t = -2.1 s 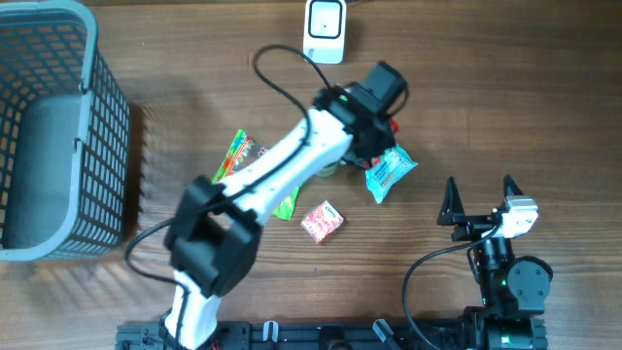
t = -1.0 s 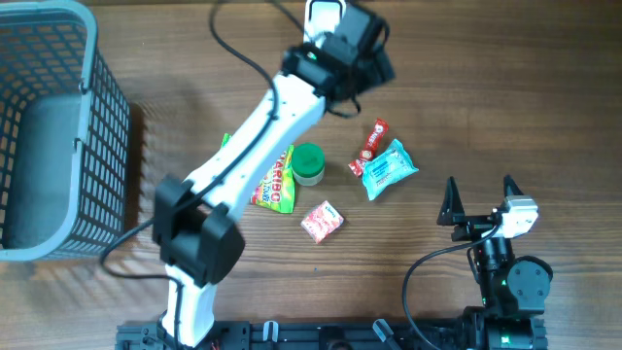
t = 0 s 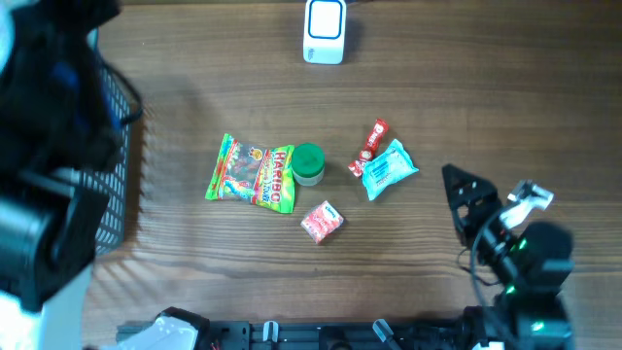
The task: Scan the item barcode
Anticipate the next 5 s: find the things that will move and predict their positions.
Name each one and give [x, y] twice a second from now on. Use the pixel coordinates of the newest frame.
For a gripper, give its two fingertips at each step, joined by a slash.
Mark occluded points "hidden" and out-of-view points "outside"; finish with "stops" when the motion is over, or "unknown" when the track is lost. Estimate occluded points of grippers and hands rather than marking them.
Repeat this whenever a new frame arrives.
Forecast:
small pink packet: [322, 222] [322, 222] [322, 222] [322, 222] [321, 223] [321, 225] [319, 226] [321, 228] hidden hidden [315, 206]
small jar with green lid: [308, 163] [308, 163] [307, 164] [307, 165] [309, 169] [311, 172] [322, 186] [336, 186] hidden [337, 185] hidden
robot's right gripper: [446, 168]/[450, 194] [363, 157]/[406, 184] [307, 203]/[337, 192] [310, 213]/[326, 204] [316, 218]/[336, 204] [320, 221]/[332, 211] [324, 211]/[358, 189] [322, 200]/[362, 195] [304, 236]/[343, 219] [309, 228]/[338, 218] [294, 200]/[315, 194]

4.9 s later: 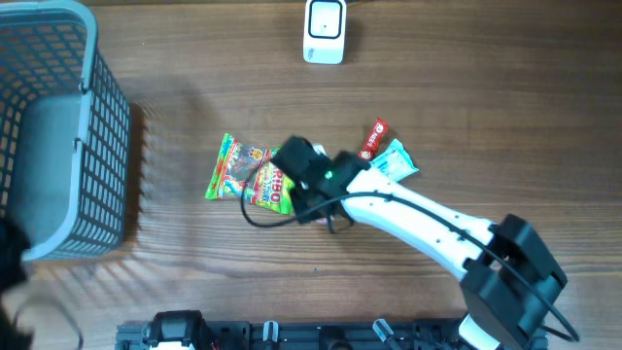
small pink packet: [317, 208] [309, 198] [315, 159] [308, 14] [335, 8] [348, 11] hidden [604, 140] hidden hidden [596, 124]
small jar with green lid: hidden [337, 198] [337, 189] [336, 192] [336, 192] [336, 194] [336, 193] [337, 185] [336, 192] stops
robot's left gripper: outside outside outside [35, 255]/[85, 228] [90, 210]/[147, 190] [113, 205]/[168, 188] [154, 195]/[206, 190] [163, 200]/[212, 195] stops
robot's right gripper: [302, 208]/[323, 202] [291, 194]/[313, 191] [305, 154]/[323, 157] [303, 11]/[321, 6] [323, 4]/[342, 1] [319, 19]/[336, 17] [506, 29]/[526, 36] [598, 122]/outside [470, 48]/[507, 77] [315, 187]/[363, 191] [312, 198]/[351, 203]

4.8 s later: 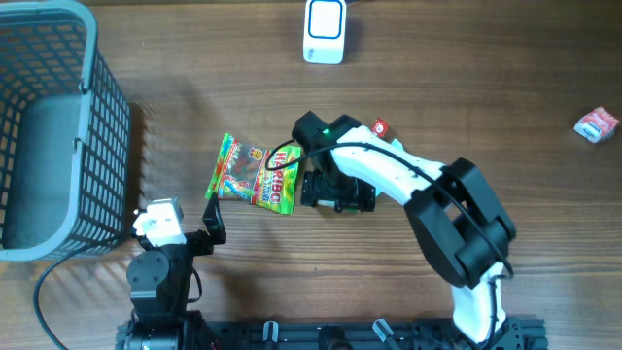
small jar with green lid: [336, 193] [336, 188] hidden hidden hidden [330, 190] [330, 190] [330, 191] [332, 208] [330, 231] [339, 219]
robot's right gripper: [316, 205]/[360, 210] [316, 197]/[355, 200] [336, 148]/[372, 138] [317, 174]/[350, 157] [287, 206]/[333, 200] [307, 170]/[352, 171] [326, 158]/[373, 159] [305, 147]/[307, 147] [335, 190]/[335, 190] [308, 247]/[308, 247] [299, 198]/[351, 205]

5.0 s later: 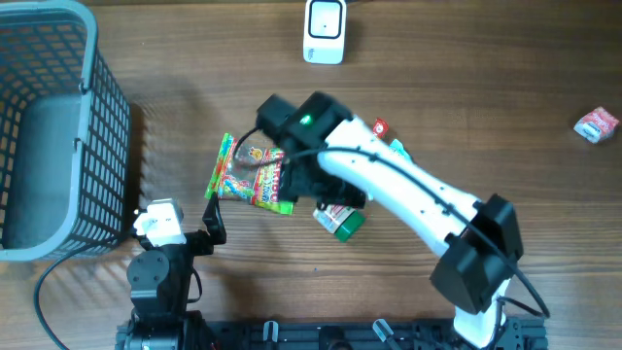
small jar with green lid: [339, 219] [337, 219] hidden hidden hidden hidden [328, 157] stops
light blue tissue pack: [389, 169] [389, 169] [391, 165] [394, 160] [393, 158] [390, 158] [389, 159] [395, 159] [401, 159] stops
robot's right gripper: [299, 198]/[351, 205] [309, 206]/[341, 239] [329, 201]/[358, 223] [300, 153]/[338, 151] [312, 167]/[355, 162] [311, 175]/[354, 165] [301, 114]/[330, 156] [339, 118]/[356, 156] [347, 136]/[363, 161] [342, 135]/[361, 174] [317, 124]/[328, 171]

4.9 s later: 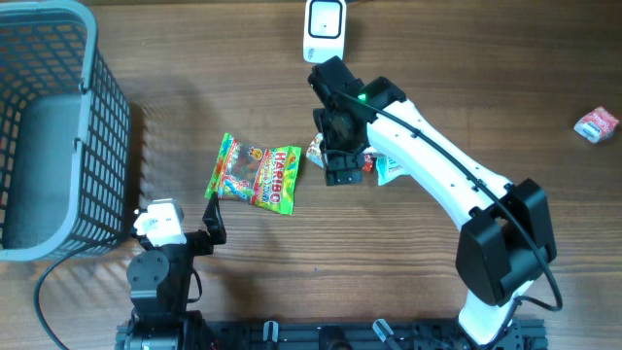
small jar with green lid: [328, 154] [328, 154] [326, 156] [319, 164] [312, 171] [344, 219] [351, 237] [350, 228] [350, 228] [350, 228] [340, 222]
robot's right gripper: [323, 134]/[332, 180] [304, 163]/[347, 149] [324, 169]/[351, 142] [331, 174]/[349, 159] [306, 187]/[330, 186] [331, 217]/[360, 225] [331, 241]/[371, 255] [322, 207]/[368, 224] [319, 192]/[362, 164] [330, 238]/[356, 203] [334, 239]/[354, 219]

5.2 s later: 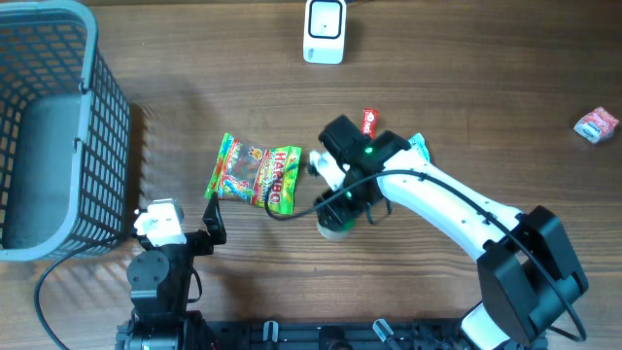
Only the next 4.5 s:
small jar with green lid: [336, 220] [339, 201] [340, 193] [336, 192] [336, 185] [319, 155] [312, 102] [322, 42] [402, 48] [529, 100]
robot's right gripper: [322, 220]/[346, 204] [318, 184]/[364, 192] [310, 165]/[357, 176] [319, 190]/[349, 199] [309, 178]/[338, 189] [317, 180]/[344, 196] [283, 49]/[306, 54] [317, 13]/[345, 12] [328, 6]/[358, 3] [525, 84]/[556, 93]

